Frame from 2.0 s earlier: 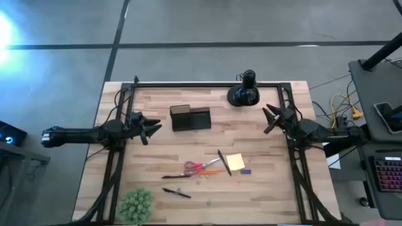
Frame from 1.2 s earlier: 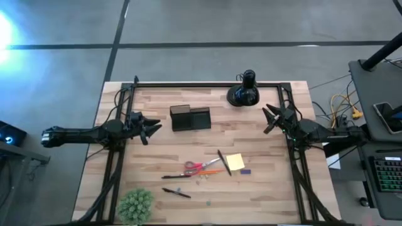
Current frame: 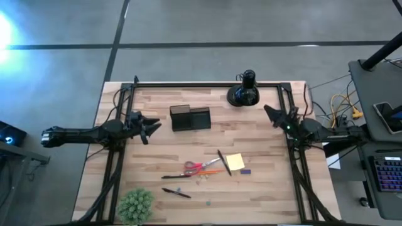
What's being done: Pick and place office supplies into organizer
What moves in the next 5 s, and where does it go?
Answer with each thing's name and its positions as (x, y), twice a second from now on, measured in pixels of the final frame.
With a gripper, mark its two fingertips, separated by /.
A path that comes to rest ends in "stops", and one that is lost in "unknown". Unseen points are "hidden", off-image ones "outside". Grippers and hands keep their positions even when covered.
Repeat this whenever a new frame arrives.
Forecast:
robot's left gripper: (159, 121)/(161, 125) (144, 101)/(142, 103) (149, 104)/(148, 106) (155, 109)/(154, 111) (159, 112)/(158, 114) stops
robot's right gripper: (263, 106)/(264, 106) (259, 107)/(259, 107) (263, 142)/(265, 139) (258, 163)/(259, 157) (246, 178)/(248, 169) (250, 180)/(249, 170) (249, 177)/(248, 168) (249, 174)/(248, 172) (235, 165)/(235, 164) (213, 136)/(213, 135) (218, 148)/(219, 143)

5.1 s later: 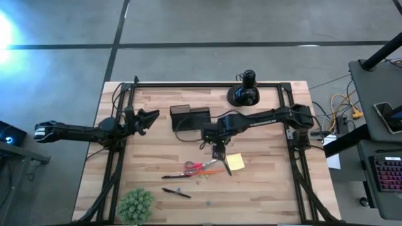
robot's left gripper: (159, 112)/(159, 114) (161, 116)/(161, 119) (163, 119)/(163, 122) (163, 119)/(163, 122) (163, 119)/(163, 122) (163, 119)/(162, 122) (156, 118)/(155, 122) (155, 120)/(155, 124) (155, 120)/(155, 124) (156, 124)/(156, 128) (157, 127)/(156, 131)
robot's right gripper: (216, 151)/(217, 144) (215, 152)/(218, 144) (214, 153)/(219, 146) (216, 152)/(220, 145) (212, 148)/(213, 146) (192, 129)/(192, 127) (183, 128)/(183, 126) (184, 124)/(185, 120) (187, 127)/(190, 121) (192, 162)/(192, 154) (192, 173)/(191, 164)

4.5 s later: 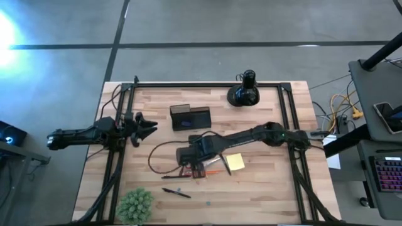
red-handled scissors: (199, 166) hidden hidden hidden (199, 166) (199, 166) (199, 165) hidden hidden (176, 94) (175, 103)
robot's right gripper: (192, 162)/(192, 154) (192, 173)/(191, 164) (191, 173)/(190, 166) (190, 171)/(189, 165) (191, 170)/(191, 164) (192, 168)/(191, 165) (185, 159)/(186, 157) (178, 144)/(179, 142) (176, 95)/(176, 95) (170, 90)/(170, 89) (172, 99)/(172, 99)

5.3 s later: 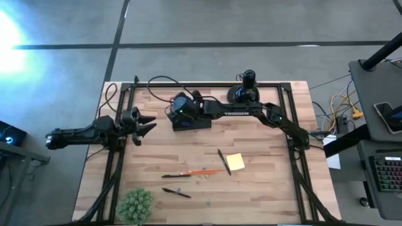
black pen: (224, 163) (224, 163) (224, 163) (224, 163) (224, 163) (224, 163) (224, 163) (224, 163) (216, 153) (208, 144) hidden
robot's left gripper: (155, 119)/(155, 124) (154, 118)/(154, 123) (154, 118)/(154, 123) (157, 127)/(156, 131) stops
robot's right gripper: (176, 105)/(178, 103) (174, 112)/(180, 106) (207, 146)/(211, 138) (215, 163)/(219, 155) (219, 164)/(226, 159) (221, 156)/(229, 153) (220, 157)/(227, 154) (219, 157)/(224, 154) (221, 154)/(222, 153) (190, 115)/(191, 115) (172, 95)/(172, 95)

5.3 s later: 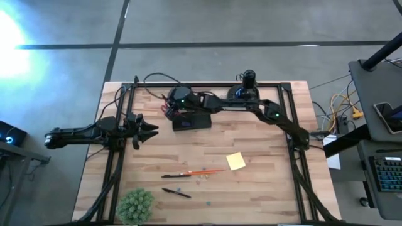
robot's left gripper: (158, 128)/(157, 132) (158, 128)/(157, 132) (158, 127)/(157, 132) (158, 128)/(158, 132) (158, 128)/(158, 132) (159, 131)/(158, 135) (165, 121)/(164, 127) (203, 146)/(202, 150) (218, 163)/(218, 165) (222, 166)/(221, 168) (228, 168)/(228, 170)
robot's right gripper: (167, 100)/(167, 100) (174, 106)/(175, 105) (176, 116)/(181, 109) (219, 162)/(223, 154) (230, 163)/(238, 162) (239, 156)/(246, 154) (237, 155)/(244, 153) (238, 156)/(245, 153) (236, 157)/(241, 154) (236, 154)/(242, 152) (231, 157)/(235, 155)

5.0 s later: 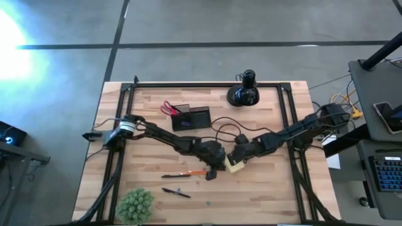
yellow sticky note pad: (234, 163) (235, 163) (235, 164) (234, 164) (233, 165) (231, 165) (228, 165) (224, 165) stops
robot's left gripper: (228, 168)/(228, 170) (231, 163)/(231, 165) (232, 161)/(232, 162) (230, 163)/(230, 165) (229, 163)/(229, 165) (230, 162)/(230, 164) (221, 158)/(221, 160) (216, 161)/(216, 162) stops
robot's right gripper: (231, 157)/(235, 155) (229, 158)/(233, 155) (237, 155)/(241, 153) (236, 160)/(240, 157) (233, 163)/(236, 160) (232, 164)/(232, 164) (227, 161)/(227, 161) (235, 163)/(238, 160) (226, 169)/(232, 164) (224, 168)/(229, 162) (226, 164)/(227, 163)

